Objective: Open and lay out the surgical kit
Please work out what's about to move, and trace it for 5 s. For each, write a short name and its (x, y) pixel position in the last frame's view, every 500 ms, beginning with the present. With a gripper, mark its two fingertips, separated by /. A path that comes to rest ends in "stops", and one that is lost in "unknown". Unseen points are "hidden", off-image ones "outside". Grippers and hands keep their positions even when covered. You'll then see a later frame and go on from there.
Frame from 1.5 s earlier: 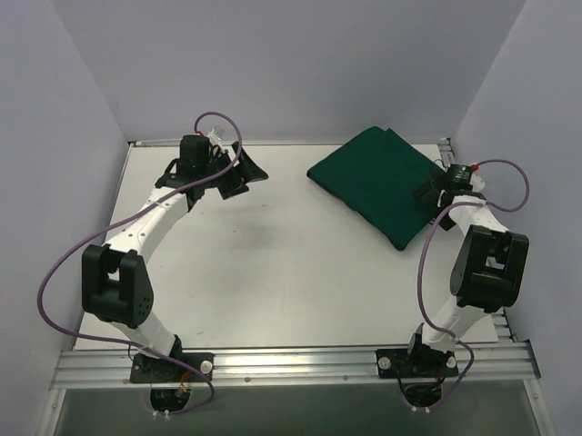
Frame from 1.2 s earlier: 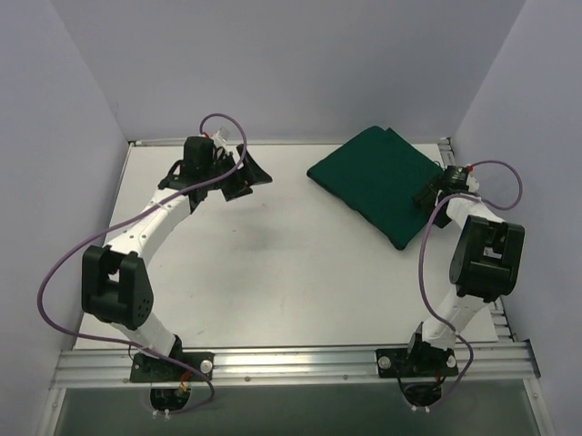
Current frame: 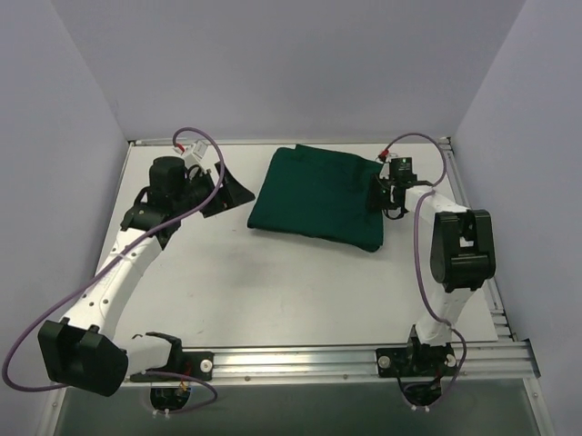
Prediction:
dark green surgical drape: (321, 196) (312, 194) (307, 194) (306, 194) (306, 194) (306, 194) (306, 194) (306, 194) (305, 194) (302, 193) (278, 195)
left gripper: (255, 197)/(218, 163) (254, 201)/(222, 167) (252, 205)/(223, 171) (250, 209)/(225, 174) (262, 218)/(238, 182) (285, 230)/(267, 195) (322, 226)/(313, 198) (352, 221)/(352, 199) (359, 209)/(361, 192) (318, 178)/(318, 174) (211, 166)/(199, 152)
right gripper: (368, 208)/(374, 178) (356, 191)/(359, 162) (350, 191)/(356, 161) (349, 196)/(361, 165) (369, 214)/(384, 181) (365, 217)/(384, 187) (363, 206)/(372, 189) (361, 198)/(363, 191) (361, 201)/(363, 188) (368, 198)/(360, 176) (341, 195)/(325, 174)

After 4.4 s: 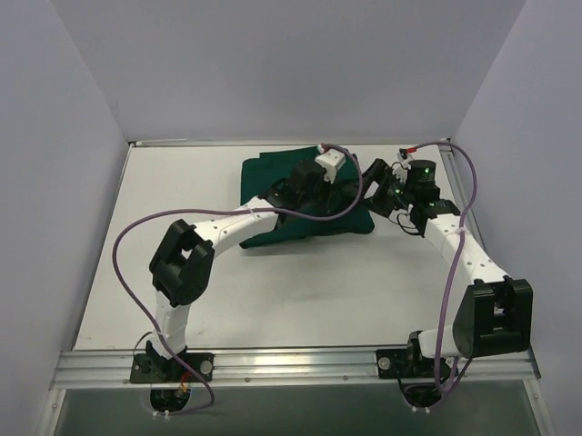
dark green surgical drape: (305, 194) (286, 193) (251, 205) (244, 207) (244, 207) (244, 207) (244, 207) (244, 207) (244, 207) (248, 205) (290, 206)
left gripper: (355, 191)/(355, 187) (223, 160)/(215, 150) (168, 189)/(142, 160) (173, 207)/(146, 176) (180, 206)/(152, 177) (182, 204)/(152, 176) (183, 205)/(153, 176) (184, 205)/(154, 177) (184, 205)/(154, 177) (185, 205)/(155, 176) (190, 204)/(161, 176)
right gripper: (363, 203)/(361, 177) (356, 192)/(338, 174) (284, 207)/(277, 176) (257, 233)/(243, 203) (251, 235)/(235, 207) (251, 233)/(237, 209) (253, 231)/(241, 211) (254, 227)/(246, 213) (255, 223)/(251, 216) (358, 175)/(358, 169) (424, 190)/(421, 176)

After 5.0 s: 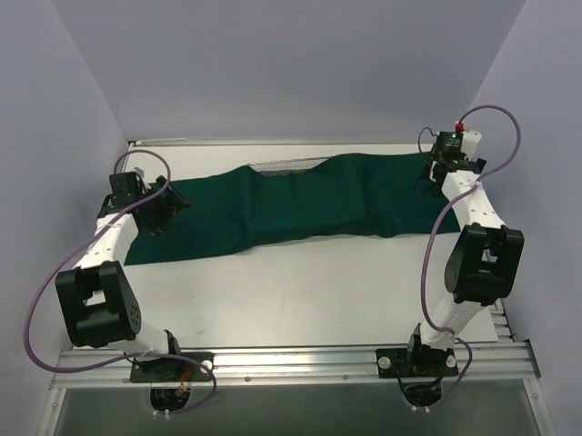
left gripper: (190, 204)/(161, 176) (188, 209)/(167, 187) (189, 213)/(178, 199) (189, 203)/(183, 194) (187, 210)/(177, 190) (188, 210)/(170, 182) (191, 202)/(169, 174) (192, 201)/(169, 171) stops
right gripper: (427, 192)/(425, 177) (405, 195)/(396, 184) (396, 209)/(385, 199) (391, 214)/(381, 203) (400, 191)/(382, 178) (396, 171)/(373, 156) (370, 164)/(349, 150) (369, 167)/(351, 153) (364, 169)/(354, 160) (363, 165)/(358, 160) (371, 174)/(367, 169)

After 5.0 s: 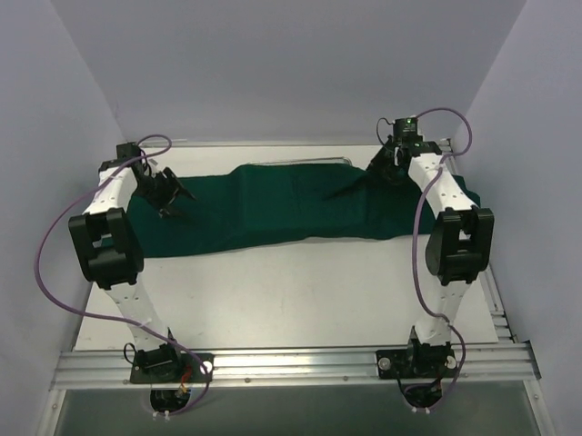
dark green surgical drape: (292, 208) (290, 213) (291, 213) (291, 213) (291, 213) (291, 213) (291, 213) (291, 213) (291, 213) (292, 218) (294, 227)
left gripper: (195, 199)/(168, 169) (216, 192)/(186, 161) (226, 186)/(199, 155) (225, 191)/(202, 159) (221, 196)/(202, 169) (217, 197)/(204, 180) (213, 196)/(207, 190) (210, 196)/(205, 190) (207, 195)/(203, 191) (198, 214)/(194, 212) (186, 252)/(182, 253)
right gripper: (372, 174)/(367, 170) (380, 238)/(376, 233) (394, 212)/(370, 197) (397, 202)/(371, 184) (397, 201)/(373, 186) (393, 202)/(377, 191) (389, 202)/(382, 195) (394, 203)/(388, 197) (399, 204)/(394, 199) (419, 213)/(416, 209) (448, 242)/(444, 238)

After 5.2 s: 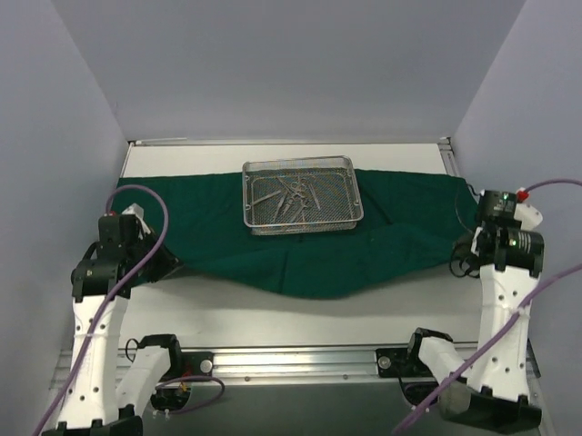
dark green surgical drape: (295, 230) (294, 246) (295, 252) (295, 252) (295, 252) (295, 250) (296, 246) stops
left gripper: (182, 264)/(178, 267) (190, 275)/(167, 282) (203, 248)/(165, 255) (211, 209)/(178, 214) (209, 196)/(180, 202) (206, 198)/(180, 203) (202, 188)/(184, 193) (190, 176)/(166, 185) (176, 180)/(144, 192) (168, 207)/(130, 219) (170, 221)/(131, 234)
right gripper: (457, 252)/(454, 247) (450, 266)/(435, 250) (444, 240)/(420, 217) (427, 211)/(402, 195) (415, 203)/(387, 192) (413, 204)/(386, 195) (407, 191)/(386, 184) (407, 185)/(387, 178) (368, 193)/(351, 175) (281, 242)/(270, 209) (264, 300)/(250, 281)

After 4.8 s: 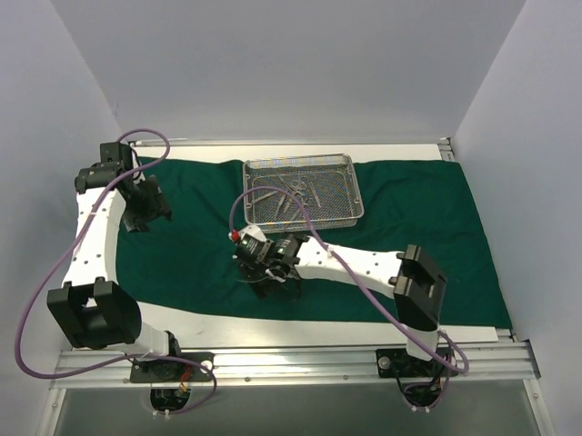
dark green surgical drape: (296, 242) (296, 244) (296, 255) (296, 258) stops
left gripper: (170, 218)/(131, 231) (171, 226)/(131, 239) (172, 228)/(133, 241) (187, 226)/(151, 238) (208, 222)/(176, 235) (208, 220)/(180, 231) (205, 219)/(179, 228) (196, 220)/(168, 228) (193, 208)/(162, 219) (199, 191)/(167, 206) (210, 186)/(177, 200)
right gripper: (261, 296)/(246, 272) (271, 312)/(260, 298) (273, 325)/(260, 306) (316, 266)/(293, 245) (402, 204)/(372, 195) (407, 229)/(374, 222) (407, 246)/(372, 239) (399, 249)/(365, 240) (398, 227)/(364, 219) (399, 211)/(365, 202) (402, 217)/(369, 208)

